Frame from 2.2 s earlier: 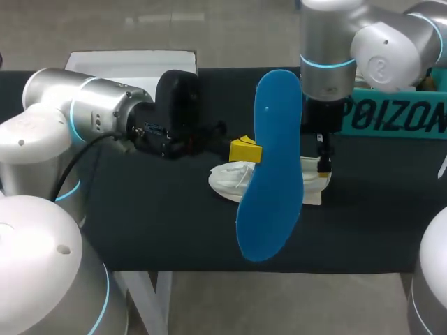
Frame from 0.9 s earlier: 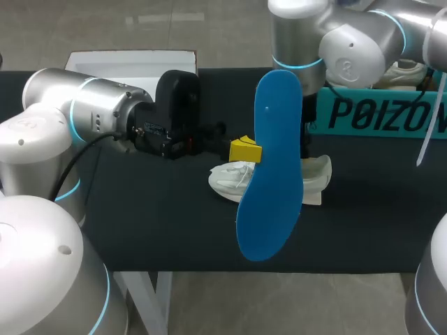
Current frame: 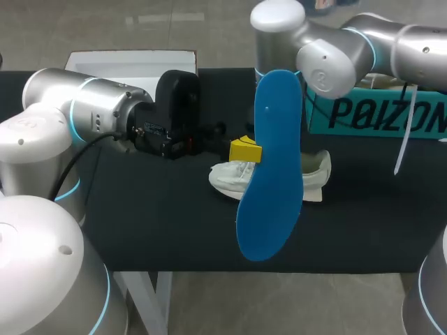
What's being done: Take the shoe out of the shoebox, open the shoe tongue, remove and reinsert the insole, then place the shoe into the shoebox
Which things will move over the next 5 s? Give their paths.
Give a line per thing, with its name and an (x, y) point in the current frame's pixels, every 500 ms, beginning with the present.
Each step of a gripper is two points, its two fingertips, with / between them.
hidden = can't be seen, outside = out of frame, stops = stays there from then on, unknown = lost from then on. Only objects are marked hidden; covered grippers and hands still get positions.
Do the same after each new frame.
blue and black insole: (273, 170) (273, 170) (273, 170) (273, 170) (273, 170) (273, 170) (273, 170) (273, 170) (273, 170) (273, 170) (272, 159)
white sneaker: (272, 178) (281, 177) (278, 168) (275, 166) stops
right gripper: (276, 179)/(275, 167) (282, 175)/(288, 164) (284, 166)/(288, 155) (287, 164)/(280, 153) (292, 158)/(278, 145) (298, 150)/(281, 134) (305, 141)/(285, 122) (312, 126)/(295, 107) (327, 109)/(315, 85) (337, 103)/(335, 69) (338, 106)/(340, 69)

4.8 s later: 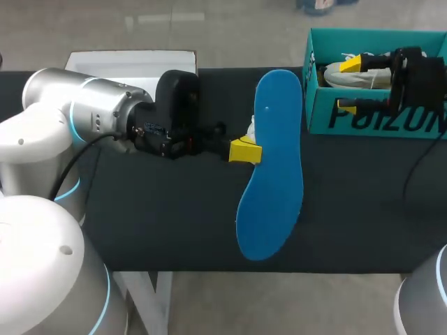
blue and black insole: (273, 170) (270, 143) (269, 125) (271, 119) (272, 110) (278, 104) (288, 107) (297, 112) (304, 113) (304, 114) (302, 132)
left gripper: (261, 154)/(260, 157) (257, 138)/(257, 137) (254, 127)/(256, 124) (255, 119)/(257, 116) (257, 110)/(260, 106) (264, 112)/(266, 108) (276, 121)/(278, 118) (287, 127)/(289, 124) (295, 126)/(297, 123) (295, 131)/(300, 123) (256, 135)/(288, 115)
right gripper: (338, 105)/(339, 68) (338, 107)/(340, 70) (337, 108)/(340, 71) (337, 108)/(340, 71) (337, 108)/(340, 71) (335, 104)/(337, 68) (327, 98)/(329, 63) (318, 100)/(318, 69) (312, 100)/(311, 80) (312, 93)/(311, 89) (307, 109)/(306, 105)

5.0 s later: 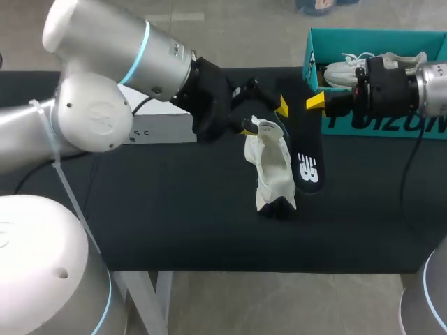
blue and black insole: (302, 132) (295, 126) (281, 128) (276, 130) (276, 129) (276, 129) (278, 126) (280, 113) (283, 101) stops
left gripper: (256, 135)/(288, 115) (234, 118)/(276, 101) (244, 98)/(292, 88) (245, 82)/(295, 80) (245, 80)/(295, 78) (244, 77)/(294, 76) (234, 64)/(284, 52) (235, 74)/(272, 51) (236, 84)/(260, 49) (248, 89)/(261, 52) (261, 90)/(268, 61)
right gripper: (307, 109)/(306, 105) (304, 107)/(303, 103) (291, 107)/(290, 103) (285, 110)/(284, 105) (285, 109)/(284, 105) (286, 108)/(284, 104) (287, 105)/(286, 101) (290, 94)/(289, 90) (293, 82)/(293, 78) (292, 79)/(291, 75) (289, 82)/(288, 77)

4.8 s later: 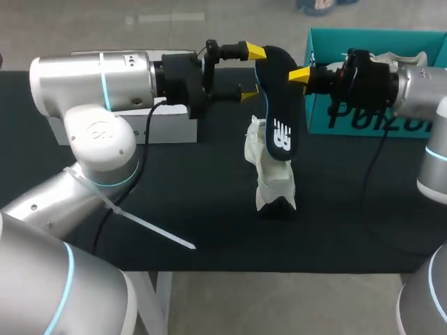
blue and black insole: (279, 100) (280, 102) (280, 104) (277, 108) (271, 113) (269, 118) (267, 126) (268, 140) (270, 158) (274, 170) (278, 181)
left gripper: (258, 91)/(266, 56) (265, 90)/(270, 68) (272, 90)/(275, 80) (271, 92)/(273, 88) (265, 97)/(267, 92) (263, 102)/(266, 97) (262, 110)/(264, 105) (260, 124)/(262, 120) (261, 143)/(263, 139) (265, 158)/(268, 153) (270, 171)/(273, 166)
right gripper: (289, 81)/(288, 77) (289, 82)/(288, 78) (288, 84)/(287, 80) (297, 93)/(295, 79) (312, 106)/(309, 77) (356, 114)/(346, 85) (404, 110)/(389, 84) (416, 108)/(400, 82) stops

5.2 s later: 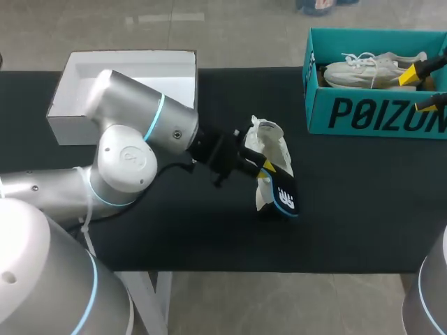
blue and black insole: (279, 186) (279, 187) (280, 186) (278, 182) (277, 181) (277, 178) (276, 175) (276, 173) (280, 173) stops
left gripper: (272, 176)/(275, 172) (273, 176)/(276, 173) (275, 175)/(278, 171) (272, 173)/(275, 170) (272, 172)/(276, 170) (270, 170)/(274, 167) (268, 168)/(272, 165) (268, 167)/(272, 163) (272, 167)/(276, 164) stops

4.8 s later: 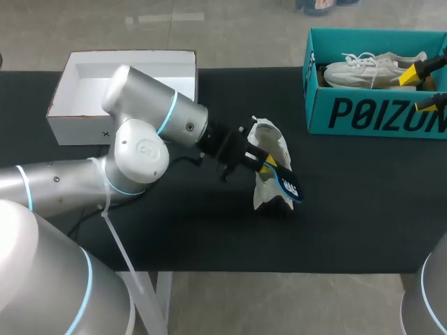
blue and black insole: (280, 176) (278, 175) (277, 174) (275, 171) (275, 165) (274, 159) (273, 159) (273, 159) stops
left gripper: (274, 170)/(277, 166) (273, 171)/(275, 167) (271, 171)/(274, 167) (268, 169)/(271, 165) (269, 165)/(272, 161) (270, 161)/(272, 156) (271, 165)/(276, 156) (271, 168)/(279, 155) (269, 171)/(273, 164) stops

